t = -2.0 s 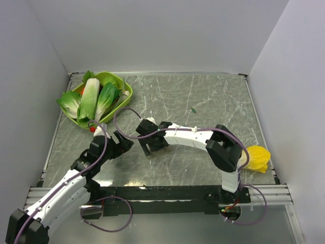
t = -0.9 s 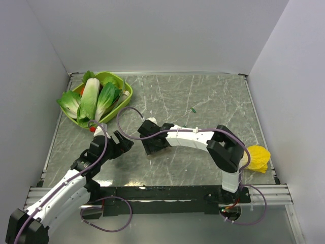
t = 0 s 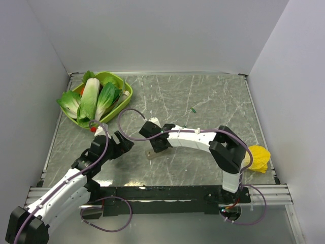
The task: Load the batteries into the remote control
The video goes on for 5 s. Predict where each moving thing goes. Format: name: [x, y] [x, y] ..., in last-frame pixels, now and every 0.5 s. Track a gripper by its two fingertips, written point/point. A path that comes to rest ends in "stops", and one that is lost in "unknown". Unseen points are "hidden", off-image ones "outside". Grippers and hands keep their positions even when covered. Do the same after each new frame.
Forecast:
white and beige remote control: [158, 151] [158, 151] [153, 152] [150, 152] hidden hidden hidden hidden [207, 178] [220, 177] [223, 177]
robot's left gripper: [120, 150]/[132, 143] [124, 151]/[136, 145] [126, 149]/[139, 144] [129, 153]/[143, 146] [144, 159]/[160, 153] [149, 155]/[158, 155] [148, 152]/[162, 160] [150, 155]/[163, 157] [156, 158]/[156, 158] [148, 156]/[163, 160] [142, 137]/[158, 137]
robot's right gripper: [160, 149]/[162, 148] [167, 148]/[178, 144] [158, 158]/[167, 152] [164, 155]/[175, 149] [181, 143]/[196, 138] [182, 144]/[197, 140] [180, 142]/[194, 138] [174, 135]/[186, 133] [165, 136]/[174, 135] [176, 131]/[188, 131] [200, 147]/[216, 154]

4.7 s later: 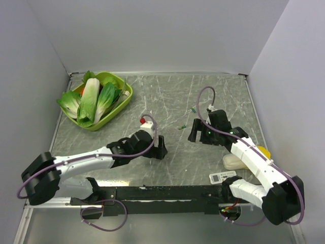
white and beige remote control: [223, 177] [223, 177] [223, 177] [223, 177] [221, 173] [189, 160] [161, 148] [152, 143] [148, 133] [148, 128] [149, 126]
robot's left gripper: [151, 148]/[166, 151] [134, 132]/[150, 131] [127, 133]/[142, 133] [123, 132]/[139, 133] [122, 132]/[139, 132] [118, 131]/[135, 130] [117, 140]/[132, 136] [130, 139]/[140, 133] [142, 134]/[149, 128] [149, 128]/[151, 127] [147, 123]/[153, 122]
robot's right gripper: [189, 139]/[204, 141] [209, 159]/[224, 171] [212, 166]/[224, 180] [209, 172]/[217, 185] [214, 173]/[217, 181] [172, 151]/[180, 155] [160, 160]/[168, 157] [154, 154]/[160, 151] [149, 144]/[152, 142] [148, 140]/[151, 139] [156, 133]/[163, 131]

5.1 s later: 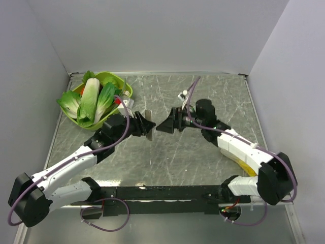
white and beige remote control: [149, 125] [152, 127] [154, 129] [157, 127] [159, 125] [159, 125] [158, 124] [152, 125] [147, 125] stops
robot's left gripper: [148, 123]/[154, 123] [150, 127]/[158, 130] [153, 127]/[160, 131] [141, 120]/[151, 128] [155, 129]/[157, 140] [158, 133]/[158, 141] [158, 134]/[158, 136] [149, 134]/[151, 136] stops
robot's right gripper: [157, 128]/[164, 125] [157, 116]/[167, 116] [158, 122]/[159, 122] [166, 116]/[167, 116] [165, 118]/[165, 117] [165, 120]/[164, 117] [163, 119]/[163, 116] [157, 135]/[161, 113] [150, 134]/[153, 113] [148, 136]/[150, 115] [147, 134]/[150, 114]

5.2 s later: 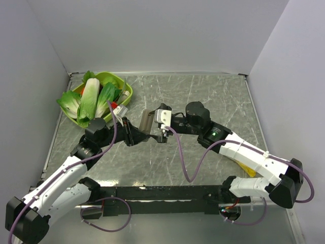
white and beige remote control: [146, 125] [144, 125] [144, 125] [144, 124] [143, 122] [143, 123] [143, 125] [142, 125] [141, 126] [140, 128] [139, 133]
robot's left gripper: [148, 134]/[149, 135] [147, 133]/[149, 134] [146, 133]/[148, 134] [146, 134]/[148, 134] [146, 131]/[148, 132] [145, 133]/[147, 134] [145, 135]/[147, 135] [145, 135]/[147, 135] [143, 134]/[146, 135] [143, 137]/[145, 138] [141, 141]/[143, 142]
robot's right gripper: [147, 134]/[149, 113] [146, 134]/[147, 114] [146, 130]/[150, 111] [145, 131]/[149, 112] [145, 129]/[148, 109] [145, 131]/[147, 110] [145, 133]/[146, 113] [144, 133]/[146, 114] [143, 133]/[144, 113] [145, 138]/[144, 118] [145, 141]/[142, 123]

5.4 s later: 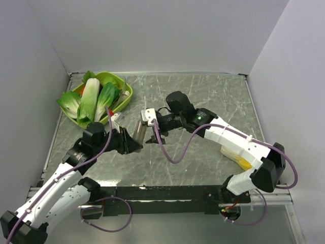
white and beige remote control: [139, 136] [138, 131] [137, 126] [135, 124] [134, 123] [132, 121] [132, 120] [133, 120] [133, 120] [135, 119] [138, 121]
robot's left gripper: [140, 144]/[142, 145] [141, 138]/[143, 139] [139, 133]/[141, 134] [136, 129]/[139, 132] [135, 128]/[138, 130] [135, 128]/[138, 129] [135, 126]/[138, 128] stops
robot's right gripper: [145, 144]/[142, 127] [145, 154]/[141, 138] [150, 145]/[153, 125] [139, 122]/[152, 116] [141, 106]/[151, 109] [138, 107]/[147, 110] [137, 108]/[144, 111] [136, 109]/[143, 112] [137, 109]/[142, 112] [140, 109]/[145, 113] [138, 126]/[143, 129]

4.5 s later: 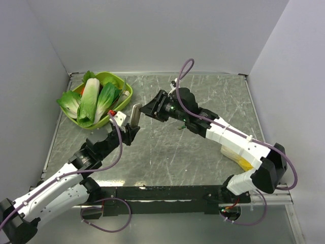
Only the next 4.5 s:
white and beige remote control: [135, 119] [138, 121] [141, 122] [144, 123] [145, 121] stops
robot's left gripper: [136, 125]/[140, 127] [136, 125]/[139, 128] [141, 127]/[144, 129] [145, 131]/[149, 133] [146, 128]/[149, 130] [146, 129]/[149, 131] [146, 130]/[149, 132] stops
robot's right gripper: [140, 110]/[145, 113] [139, 126]/[143, 129] [142, 116]/[152, 113] [149, 128]/[157, 110] [154, 138]/[155, 115] [154, 131]/[153, 111] [153, 131]/[152, 112] stops

